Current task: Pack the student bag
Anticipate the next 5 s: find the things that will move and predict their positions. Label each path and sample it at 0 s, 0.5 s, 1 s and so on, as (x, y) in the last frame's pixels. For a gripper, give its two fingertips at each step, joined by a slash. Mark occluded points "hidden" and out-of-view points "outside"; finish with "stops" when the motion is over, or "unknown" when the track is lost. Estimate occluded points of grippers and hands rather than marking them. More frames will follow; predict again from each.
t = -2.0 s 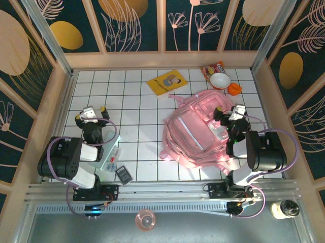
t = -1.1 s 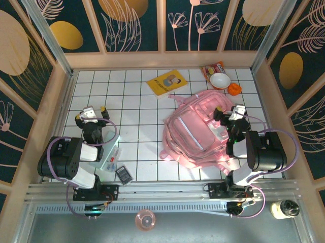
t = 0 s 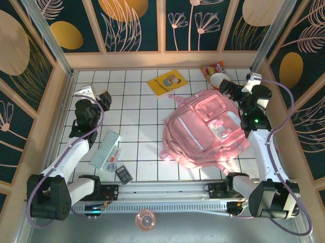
pink backpack: (204, 130) (204, 130) (201, 131) (184, 133) (174, 131) (174, 131) (174, 131) (173, 129) (172, 127) stops
robot's left gripper: (94, 94)/(105, 91) (153, 108)/(160, 108) (172, 121)/(176, 122) (154, 135)/(158, 136) (141, 128)/(151, 129) (152, 128)/(157, 138) (164, 140)/(164, 152) (165, 144)/(165, 144) (162, 132)/(162, 132) (162, 130)/(162, 130) (163, 128)/(163, 128)
robot's right gripper: (225, 81)/(242, 85) (238, 123)/(248, 138) (229, 129)/(238, 142) (205, 115)/(215, 124) (191, 107)/(202, 116) (205, 111)/(214, 121) (199, 125)/(208, 135) (196, 130)/(204, 139) (192, 131)/(199, 141) (193, 126)/(198, 135) (191, 126)/(196, 137)

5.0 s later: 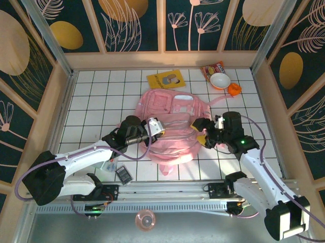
pink backpack: (172, 127) (171, 126) (170, 126) (169, 126) (169, 125) (164, 122) (163, 120) stops
robot's left gripper: (163, 128)/(163, 128) (164, 128)/(164, 128) (166, 119)/(171, 133) (177, 125)/(180, 141) (180, 130)/(180, 131) (165, 119)/(165, 120) (162, 117)/(163, 118) stops
robot's right gripper: (191, 126)/(196, 137) (188, 130)/(190, 136) (186, 133)/(186, 133) (185, 133)/(185, 133) (184, 129)/(185, 131) (195, 114)/(205, 112) (198, 128)/(204, 121) (192, 128)/(195, 121) (192, 123)/(194, 118) (192, 121)/(193, 118) (193, 119)/(193, 119)

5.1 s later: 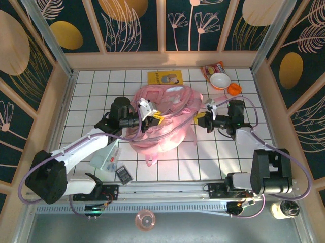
pink backpack: (164, 119) (165, 116) (166, 115) (166, 114) (167, 112) (170, 112) (173, 115) (175, 117) (172, 116) stops
robot's left gripper: (162, 115)/(162, 116) (166, 112)/(167, 113) (174, 111)/(175, 112) (178, 109)/(179, 110) (179, 105)/(180, 105) (180, 102)/(181, 102) (179, 108)/(180, 108) (181, 113)/(181, 114) (173, 112)/(177, 118) (162, 138)/(167, 143) (161, 139)/(168, 142)
robot's right gripper: (194, 118)/(194, 118) (186, 126)/(186, 126) (181, 136)/(181, 136) (177, 137)/(177, 137) (174, 133)/(174, 133) (177, 128)/(186, 134) (190, 110)/(196, 120) (188, 109)/(191, 119) (184, 115)/(184, 115) (181, 116)/(181, 116) (178, 116)/(178, 116)

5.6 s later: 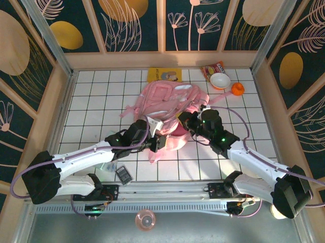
pink backpack: (169, 114) (169, 114) (169, 114) (169, 115) (171, 115) (176, 115) (182, 114) (187, 118) (188, 124) (191, 125) (198, 124)
robot's left gripper: (165, 139)/(166, 140) (165, 139)/(167, 140) (166, 139)/(171, 141) (168, 140)/(168, 140) (160, 141)/(160, 141) (167, 140)/(167, 140) (174, 134)/(174, 134) (156, 127)/(156, 127) (148, 116)/(148, 116) (139, 111)/(148, 113) (129, 113)/(141, 113)
robot's right gripper: (177, 116)/(177, 116) (178, 117)/(178, 117) (178, 117)/(178, 117) (179, 117)/(179, 117) (190, 115)/(190, 115) (185, 114)/(188, 122) (183, 120)/(184, 120) (201, 106)/(202, 107) (203, 100)/(203, 100) (200, 109)/(201, 110) (195, 123)/(197, 126)

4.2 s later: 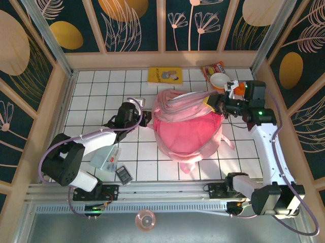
pink backpack: (187, 126) (194, 125) (200, 124) (209, 121) (211, 120) (211, 120) (211, 120) (211, 120) (211, 120) (212, 123) (212, 124)
yellow book: (165, 75) (165, 75) (165, 75) (165, 75) (165, 75) (165, 75) (165, 75) (165, 75) (165, 75) (150, 89) (142, 99)
robot's left gripper: (146, 112)/(150, 113) (132, 113)/(142, 115) (134, 107)/(145, 107) (143, 101)/(152, 102) (144, 100)/(153, 100) (144, 86)/(153, 86) (144, 74)/(152, 73) (147, 74)/(153, 72) (145, 81)/(148, 81) (136, 96)/(138, 96) (134, 122)/(139, 122)
robot's right gripper: (203, 102)/(203, 102) (199, 116)/(199, 116) (205, 129)/(205, 129) (221, 126)/(223, 130) (228, 124)/(238, 135) (214, 109)/(227, 117) (189, 83)/(201, 87) (180, 75)/(190, 78) (174, 75)/(182, 77) (167, 82)/(176, 83) (158, 86)/(167, 87)

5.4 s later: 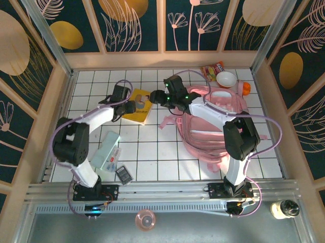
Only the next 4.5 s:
yellow book: (138, 106) (142, 113) (146, 122) (146, 122) (146, 122) (146, 121) (146, 120) (145, 119) (160, 95) (172, 94)
robot's left gripper: (124, 107)/(132, 107) (129, 112)/(136, 113) (136, 121)/(144, 122) (125, 114)/(133, 113) (130, 125)/(135, 123) (132, 129)/(137, 127) (135, 125)/(139, 122) (136, 123)/(137, 122) (149, 103)/(150, 103) (162, 103)/(162, 104)
robot's right gripper: (152, 98)/(161, 101) (158, 106)/(167, 109) (157, 109)/(166, 113) (151, 119)/(160, 122) (155, 126)/(161, 127) (157, 127)/(159, 128) (156, 128)/(158, 128) (153, 122)/(160, 125) (177, 99)/(185, 99) (178, 105)/(186, 103)

